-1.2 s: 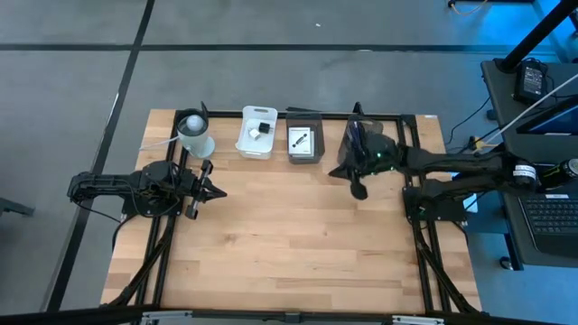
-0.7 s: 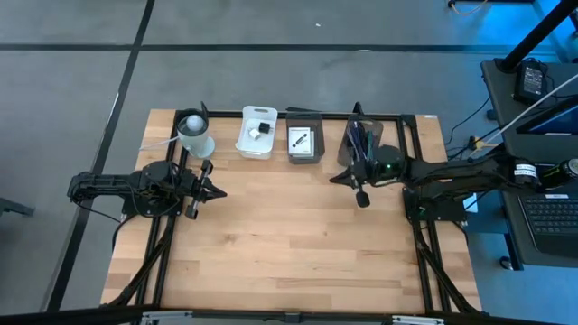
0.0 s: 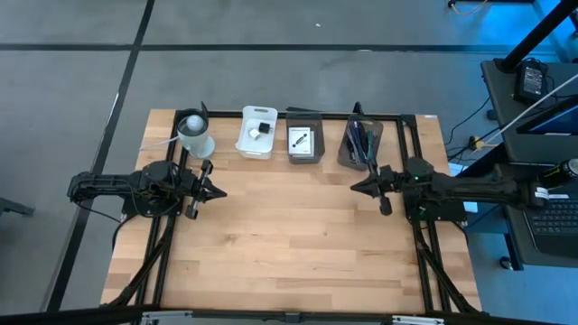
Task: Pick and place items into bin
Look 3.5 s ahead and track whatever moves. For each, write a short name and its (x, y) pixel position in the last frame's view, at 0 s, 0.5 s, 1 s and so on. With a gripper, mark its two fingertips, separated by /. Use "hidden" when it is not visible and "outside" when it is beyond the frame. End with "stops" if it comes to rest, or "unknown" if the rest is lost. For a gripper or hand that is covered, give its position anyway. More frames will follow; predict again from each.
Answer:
robot's right gripper: (351, 188)/(351, 188) (360, 193)/(360, 193) (366, 190)/(366, 190) stops

